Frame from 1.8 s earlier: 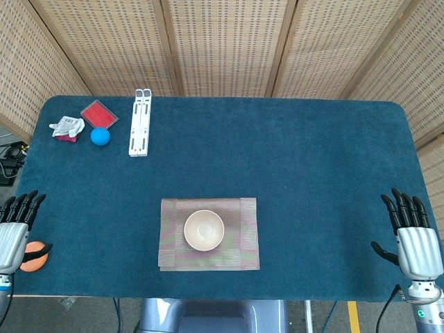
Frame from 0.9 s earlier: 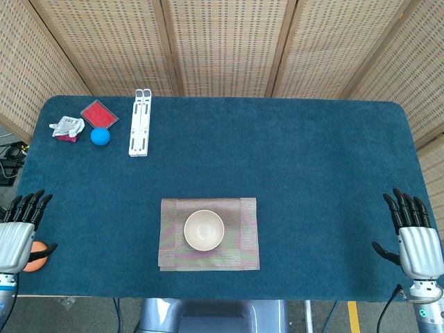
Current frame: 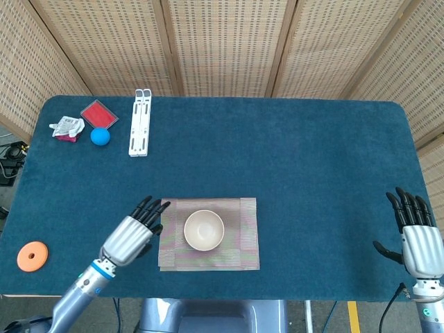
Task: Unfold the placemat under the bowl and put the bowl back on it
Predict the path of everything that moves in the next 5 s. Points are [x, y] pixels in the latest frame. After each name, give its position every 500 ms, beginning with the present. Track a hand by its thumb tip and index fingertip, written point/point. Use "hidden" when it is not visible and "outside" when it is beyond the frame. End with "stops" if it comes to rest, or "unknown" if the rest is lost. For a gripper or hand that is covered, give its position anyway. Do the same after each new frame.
beige bowl: [204, 230] [204, 230] [204, 230] [203, 231] [185, 223] [140, 210] [114, 207] [107, 210] stops
left robot hand: [151, 246]/[161, 231] [178, 246]/[189, 232] [186, 242]/[195, 232] [190, 243]/[199, 232] [173, 235]/[183, 224] [127, 226]/[136, 213] [101, 226]/[109, 210] [94, 229]/[105, 204] [113, 238]/[124, 216] [142, 259]/[150, 249] [149, 268]/[159, 259]

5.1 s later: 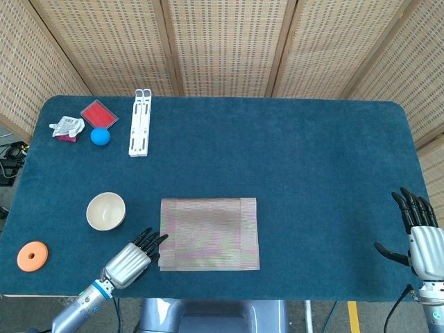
woven brown placemat: [209, 234] [209, 234] [209, 234] [209, 234] [210, 233] [210, 233] [208, 231] [208, 219] [209, 202] stops
left robot hand: [148, 268]/[158, 258] [155, 266]/[164, 256] [156, 266]/[164, 256] [160, 265]/[168, 255] [164, 263]/[171, 255] [166, 247]/[172, 239] [171, 200]/[176, 190] [169, 161]/[173, 151] [160, 157]/[170, 119] [141, 171]/[148, 129] [95, 221]/[98, 175]
right robot hand: [375, 243]/[392, 193] [375, 243]/[392, 192] [375, 243]/[393, 192] [375, 243]/[393, 192] [375, 243]/[393, 192] [375, 243]/[394, 192] [379, 238]/[399, 188] [382, 233]/[402, 185] [380, 233]/[400, 185] [372, 239]/[386, 190] [361, 248]/[369, 198]

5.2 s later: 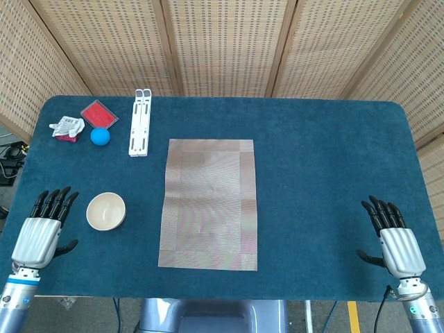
left robot hand: [77, 241]/[78, 193] [65, 243]/[62, 194] [60, 241]/[55, 191] [59, 240]/[54, 191] stops
right robot hand: [357, 251]/[361, 202] [316, 255]/[312, 207] [263, 277]/[250, 228] [255, 273]/[249, 225] [250, 274]/[248, 226] [248, 276]/[247, 228] [248, 277]/[248, 230] [249, 271]/[251, 226] [251, 260]/[253, 220] [253, 253]/[253, 224] [253, 253]/[255, 246]

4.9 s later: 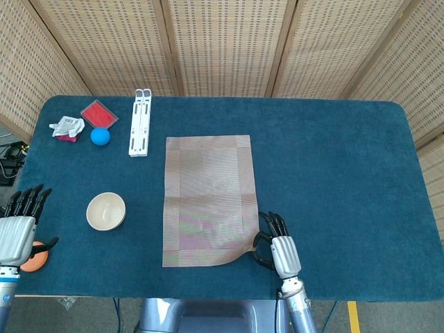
woven brown placemat: [210, 201] [210, 201] [218, 203] [235, 206] [260, 206] [267, 206] [268, 206] [268, 206] [268, 206] [268, 206] [275, 207]
left robot hand: [58, 238]/[51, 189] [58, 239]/[51, 189] [58, 238]/[52, 189] [58, 238]/[51, 189] [60, 239]/[53, 189] [66, 238]/[63, 190] [101, 215]/[108, 171] [147, 200]/[162, 164] [177, 191]/[191, 166] [193, 187]/[204, 170] [202, 187]/[212, 173]
right robot hand: [253, 253]/[255, 246] [254, 253]/[255, 246] [269, 248]/[270, 241] [300, 232]/[302, 226] [334, 212]/[336, 205] [354, 201]/[368, 168] [378, 202]/[406, 162] [391, 200]/[424, 160] [397, 198]/[434, 158] [398, 197]/[437, 157] [398, 197]/[438, 157]

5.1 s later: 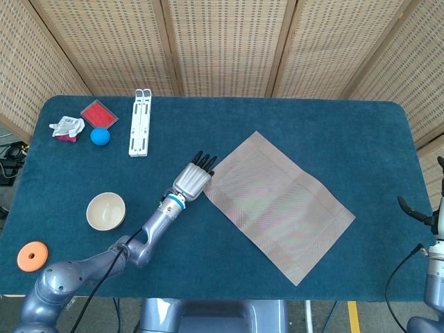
woven brown placemat: [277, 207] [277, 207] [274, 206] [264, 209] [255, 221] [253, 230] [255, 236] stops
left robot hand: [204, 187]/[213, 173] [204, 186]/[213, 174] [201, 185]/[210, 173] [189, 197]/[196, 187] [182, 237]/[192, 229] [190, 261]/[200, 254] [189, 276]/[206, 266] [168, 270]/[200, 246] [134, 242]/[148, 225] [97, 227]/[104, 215] [90, 232]/[95, 222]
right robot hand: [398, 197]/[438, 157] [398, 197]/[437, 157] [396, 198]/[435, 158] [392, 201]/[429, 160] [391, 203]/[428, 162] [392, 203]/[430, 161] [390, 203]/[428, 162] [389, 204]/[425, 163] [385, 206]/[420, 164] [381, 206]/[415, 165] [379, 207]/[411, 165]

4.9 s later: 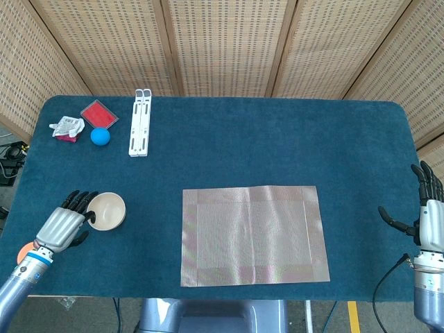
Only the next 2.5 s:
beige bowl: [106, 211] [106, 211] [117, 210] [166, 198] [237, 218] [244, 221]
left robot hand: [88, 232]/[93, 222] [99, 232]/[105, 223] [110, 230]/[112, 225] [147, 212]/[152, 207] [218, 228]/[223, 223] [214, 233]/[241, 205]
right robot hand: [379, 207]/[411, 165] [379, 207]/[411, 166] [379, 207]/[411, 166] [382, 205]/[416, 164] [392, 201]/[429, 161] [391, 203]/[428, 162]

